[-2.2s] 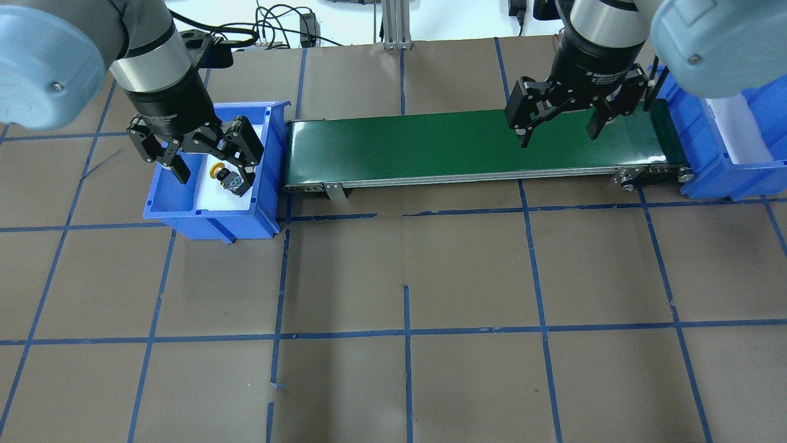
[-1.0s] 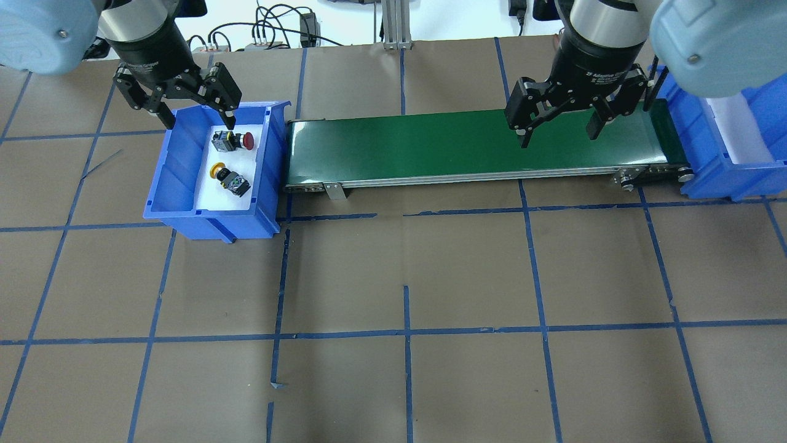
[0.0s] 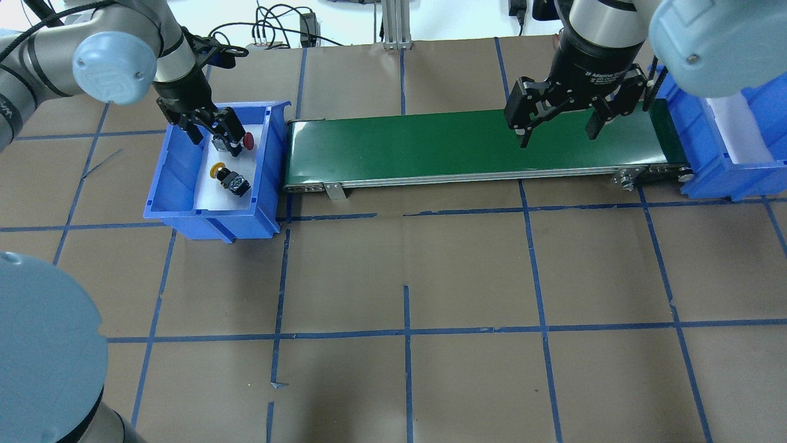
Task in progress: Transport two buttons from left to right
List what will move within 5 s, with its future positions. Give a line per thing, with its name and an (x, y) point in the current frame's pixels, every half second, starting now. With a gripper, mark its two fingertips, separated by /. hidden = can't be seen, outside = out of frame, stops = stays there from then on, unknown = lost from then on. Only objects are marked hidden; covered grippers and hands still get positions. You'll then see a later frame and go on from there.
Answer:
yellow push button: (229, 180) (229, 180) (229, 180) (229, 180) (229, 180) (229, 180) (229, 180) (229, 180) (228, 180) (207, 154) (221, 139)
robot's left gripper: (201, 142)/(237, 153) (212, 153)/(236, 175) (220, 155)/(233, 186) (227, 162)/(236, 194) (227, 166)/(233, 188) (222, 160)/(228, 189) (219, 156)/(225, 188) (226, 161)/(223, 194) (231, 172)/(228, 196) (215, 150)/(219, 166) (222, 124)/(239, 134)
robot's right gripper: (524, 143)/(587, 135) (524, 143)/(587, 136) (524, 152)/(587, 145) (524, 154)/(586, 147) stops

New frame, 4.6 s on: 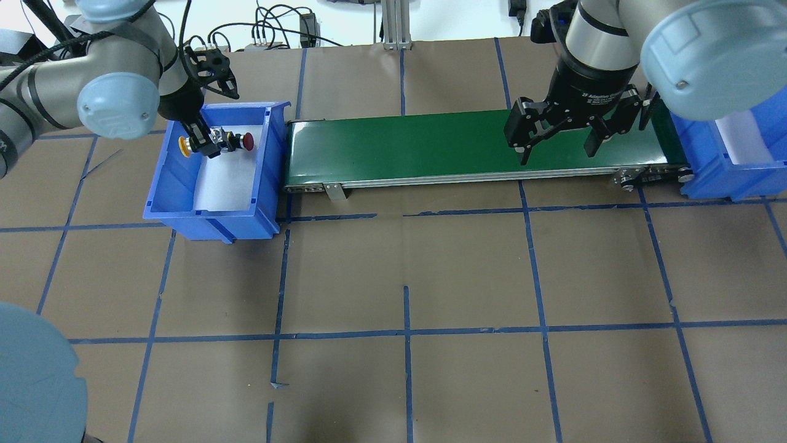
yellow push button: (199, 145) (239, 139) (316, 144) (332, 150) (340, 151) (346, 150) (352, 149) (357, 149) (364, 149) (371, 149) (376, 149)
red push button: (232, 140) (232, 140) (232, 140) (232, 140) (232, 140) (232, 140) (232, 140) (232, 140) (232, 140) (223, 126) (230, 114)
robot's left gripper: (208, 140)/(215, 155) (245, 127)/(264, 134) (314, 143)/(334, 142) (324, 146)/(346, 145) (303, 135)/(348, 132) (218, 104)/(264, 113) (201, 100)/(221, 133) (224, 114)/(222, 149) (232, 128)/(228, 160) (221, 124)/(221, 136) (202, 104)/(212, 115)

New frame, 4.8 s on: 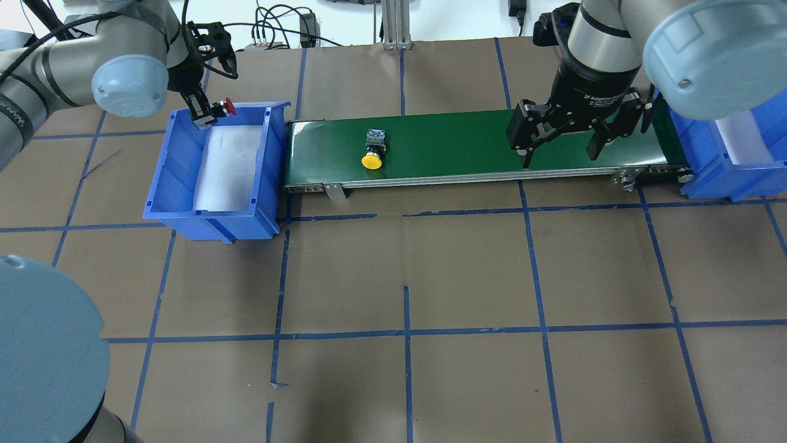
yellow push button: (374, 149) (380, 148) (385, 148) (391, 148) (397, 148) (403, 147) (410, 147) (415, 146) (420, 146) (426, 146) (433, 145)
red push button: (214, 112) (251, 116) (288, 123) (319, 143) (327, 148) (333, 147) (340, 147) (345, 146) (351, 146) (358, 146) (364, 145)
robot's left gripper: (205, 108)/(211, 120) (228, 107)/(242, 114) (282, 123)/(299, 123) (311, 147)/(328, 145) (277, 134)/(324, 128) (228, 155)/(287, 150) (208, 172)/(267, 166) (202, 180)/(262, 173) stops

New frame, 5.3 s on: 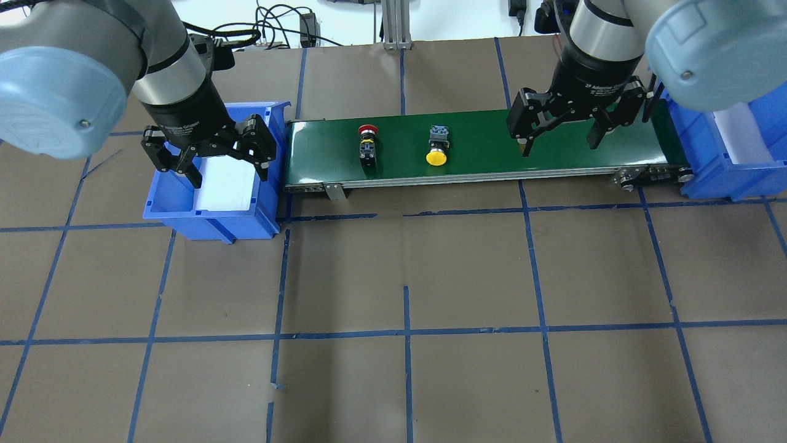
yellow push button: (438, 145) (443, 145) (450, 144) (457, 144) (463, 144) (470, 143) (476, 143) (482, 143) (489, 143) (495, 139) (504, 130)
red push button: (368, 145) (373, 145) (380, 144) (385, 144) (392, 144) (399, 143) (405, 143) (411, 143) (419, 141) (425, 141) (431, 141)
robot's right gripper: (526, 152)/(588, 146) (532, 136)/(596, 131) (534, 126)/(594, 123) (516, 121)/(569, 118) (493, 124)/(541, 122) (486, 129)/(531, 127) (487, 130)/(531, 128) (485, 131)/(529, 129) (484, 132)/(527, 130) (485, 131)/(524, 129) (494, 129)/(512, 128)

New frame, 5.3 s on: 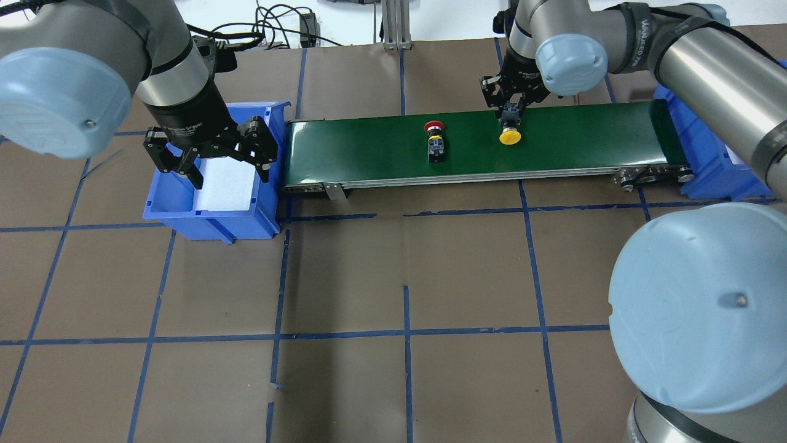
yellow push button: (510, 124) (586, 88) (690, 82) (752, 103) (737, 116) (726, 122) (723, 122) (723, 122) (723, 122) hidden hidden
red push button: (435, 141) (441, 140) (447, 140) (453, 140) (461, 140) (467, 139) (474, 139) (480, 139) (487, 138) (494, 138) (502, 138)
robot's right gripper: (500, 115)/(519, 114) (570, 73)/(590, 71) (684, 64)/(705, 62) (745, 93)/(765, 90) (726, 104)/(746, 102) (730, 97)/(756, 93) (716, 71)/(763, 62) (627, 75)/(670, 60) (540, 98)/(581, 81) (491, 126)/(532, 111) (486, 143)/(525, 130)

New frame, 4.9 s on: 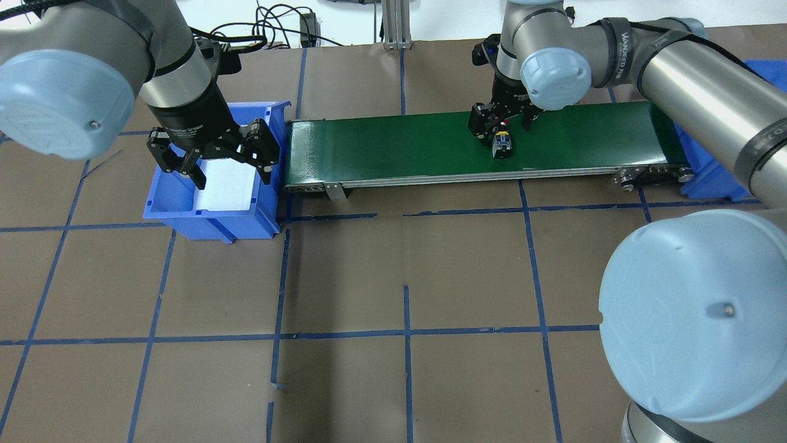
red push button: (500, 138) (516, 132) (547, 116) (622, 76) (704, 74) (739, 92) (740, 102) (747, 106) (754, 111) stops
robot's right gripper: (486, 141)/(526, 128) (497, 143)/(527, 135) (539, 119)/(554, 115) (616, 71)/(633, 68) (720, 68)/(737, 64) (741, 89)/(757, 87) (743, 99)/(758, 96) (742, 99)/(760, 96) (731, 87)/(765, 80) (686, 70)/(732, 58) (610, 85)/(663, 73)

